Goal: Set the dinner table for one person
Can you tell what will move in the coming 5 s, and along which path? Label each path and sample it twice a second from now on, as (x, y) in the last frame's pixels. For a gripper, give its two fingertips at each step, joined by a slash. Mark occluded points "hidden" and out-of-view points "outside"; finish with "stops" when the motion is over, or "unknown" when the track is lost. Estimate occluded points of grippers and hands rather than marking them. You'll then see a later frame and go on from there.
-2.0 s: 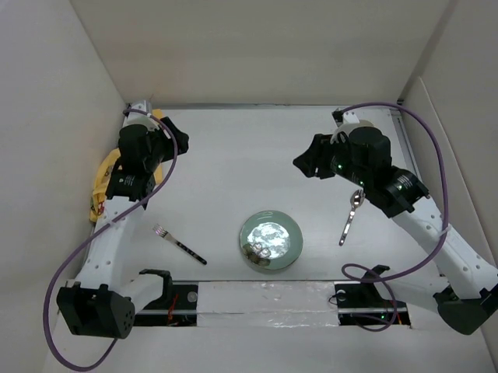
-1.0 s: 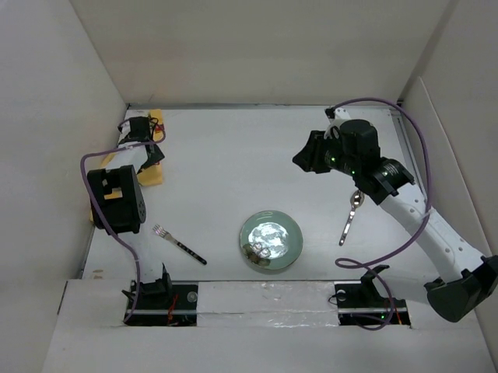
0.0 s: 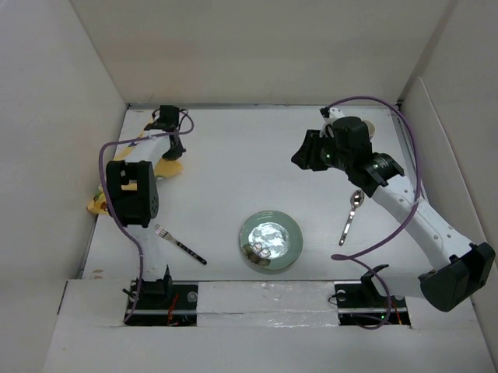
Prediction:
yellow vehicle-print placemat: (137, 166) (212, 136) (238, 177) (235, 181) (235, 181) (235, 181) (235, 181) (235, 169) (237, 151) (244, 161) (249, 167)
robot's left gripper: (174, 158)/(176, 157) (212, 78)/(214, 77) (176, 134)/(189, 124) (244, 156)/(249, 157) (246, 202)/(257, 206) (248, 205)/(256, 208) (249, 197)/(251, 198) (222, 165)/(225, 165) (157, 60)/(159, 59) (171, 174)/(172, 173) (175, 197)/(176, 195)
robot's right gripper: (291, 158)/(299, 158) (295, 152)/(297, 152) (302, 148)/(302, 148) (297, 178)/(297, 178) (296, 189)/(301, 191) (294, 194)/(300, 195) (285, 202)/(293, 204) (275, 199)/(275, 199) (300, 66)/(300, 66) (317, 160)/(317, 160) (330, 169)/(330, 169)

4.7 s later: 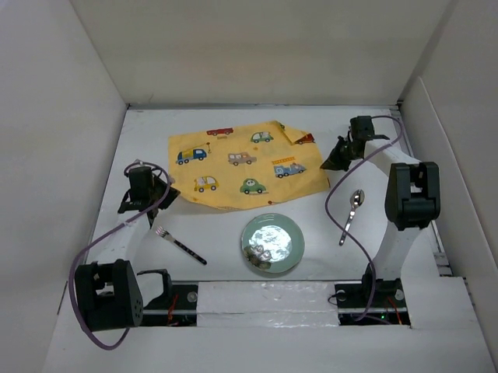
yellow vehicle-print placemat: (246, 166) (251, 168) (257, 171) stops
grey-purple mug: hidden hidden (361, 136) (361, 136) (361, 134) (356, 130) (341, 132) (326, 133) (318, 134) stops
robot's left gripper: (176, 192)/(178, 191) (176, 198)/(177, 196) (167, 204)/(180, 190) (173, 148)/(176, 147) (189, 150)/(197, 149) (203, 148)/(212, 148) (202, 146)/(211, 146) (201, 147)/(211, 147) (200, 148)/(210, 147) (205, 141)/(207, 141) (206, 144)/(215, 144)
robot's right gripper: (321, 167)/(321, 167) (338, 180)/(338, 180) (336, 175)/(344, 181) (375, 117)/(384, 126) (373, 140)/(373, 140) (358, 115)/(358, 115) (327, 126)/(327, 126) (331, 132)/(331, 132) (328, 118)/(335, 121) (314, 163)/(319, 164) (300, 246)/(308, 248)

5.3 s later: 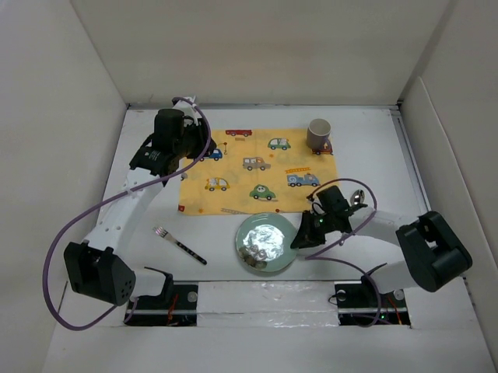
green flower plate: (267, 242) (258, 188) (255, 161) (255, 167) stops
dark-handled fork: (180, 244) (180, 244) (180, 244) (180, 244) (180, 244) (180, 244) (180, 244) (186, 223) (213, 160) (215, 169) (216, 176)
robot's left gripper: (206, 144)/(215, 144) (203, 143)/(212, 143) (203, 144)/(212, 144) (204, 146)/(213, 146) (205, 128)/(207, 128) (189, 116)/(195, 115) (174, 124)/(185, 121) (168, 137)/(180, 133) (179, 164)/(191, 160) (182, 173)/(195, 169) (184, 173)/(197, 170)
robot's right gripper: (293, 247)/(293, 247) (286, 203)/(286, 203) (274, 169)/(274, 169) (272, 173)/(278, 177) (275, 175)/(275, 175) (211, 240)/(221, 233) (185, 255)/(193, 246) (195, 233)/(195, 233) (216, 163)/(217, 163) (217, 179)/(217, 179) (211, 181)/(219, 182)

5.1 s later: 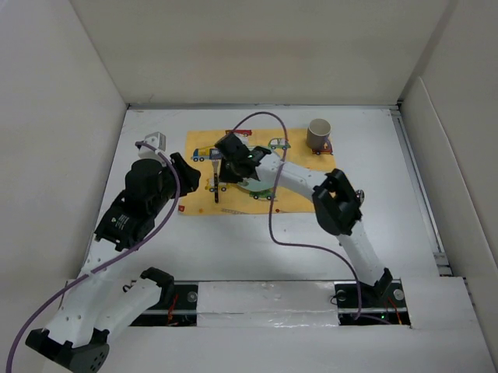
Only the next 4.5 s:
metal spoon: (352, 216) (352, 216) (352, 216) (351, 208) (336, 169) (298, 167) stops
robot's left gripper: (187, 174)/(199, 172) (196, 184)/(203, 183) (200, 184)/(208, 184) (200, 183)/(208, 182) (204, 182)/(212, 182) (211, 177)/(218, 177) (211, 177)/(218, 176) (207, 176)/(219, 175) (202, 143)/(217, 141) (154, 128)/(177, 119)
robot's right gripper: (222, 178)/(222, 178) (344, 209)/(353, 221) (351, 221)/(357, 229) (352, 222)/(352, 222) (334, 163)/(334, 163) (298, 174)/(298, 174) (302, 174)/(302, 174) (295, 175)/(303, 176) (305, 135)/(321, 137) (370, 114)/(393, 129)

